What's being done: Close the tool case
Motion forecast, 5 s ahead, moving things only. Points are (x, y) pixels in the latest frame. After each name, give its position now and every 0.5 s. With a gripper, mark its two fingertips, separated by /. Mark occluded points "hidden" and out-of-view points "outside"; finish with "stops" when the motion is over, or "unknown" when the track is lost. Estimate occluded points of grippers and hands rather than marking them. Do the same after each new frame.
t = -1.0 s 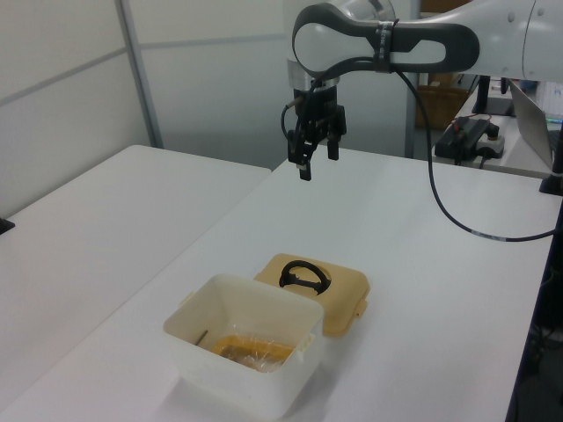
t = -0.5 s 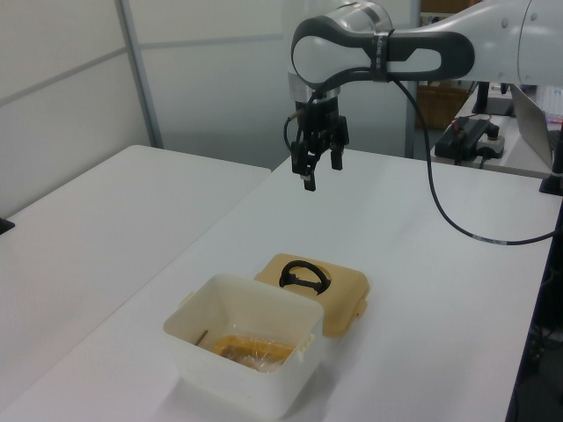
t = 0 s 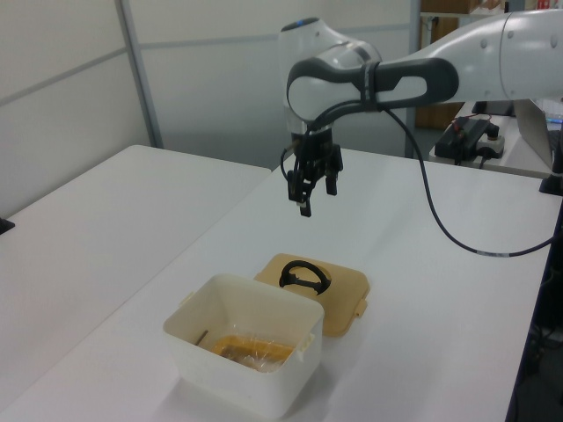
tan case lid with black handle: (310, 294) (310, 294) (310, 294) (309, 294) (308, 296) (308, 293) (305, 279) (307, 251) (301, 236) (285, 253) (273, 276)
gripper: (332, 195)/(308, 215) (325, 215)/(302, 236) (319, 238)/(299, 262) (318, 254)/(297, 279) (309, 275)/(297, 291) (301, 274)/(299, 277) (301, 261)/(299, 264) (307, 231)/(305, 233) (301, 211)/(299, 213) (284, 228)/(281, 230) (271, 248)/(269, 250)

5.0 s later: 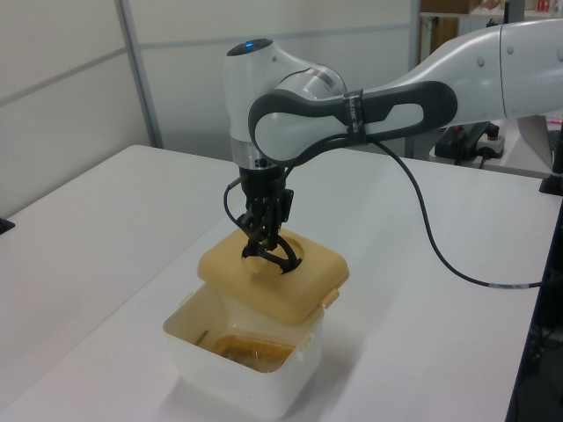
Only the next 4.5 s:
tan case lid with black handle: (274, 274) (260, 299) (252, 321) (243, 317) (244, 327) (243, 327) (244, 321) stops
gripper: (272, 247)/(269, 249) (259, 269)/(256, 271) (252, 295)/(250, 297) (242, 288)/(239, 290) (240, 299)/(237, 302) (240, 301)/(237, 304) (239, 287)/(236, 290) (246, 286)/(232, 298) (250, 270)/(219, 296) (275, 242)/(244, 270)

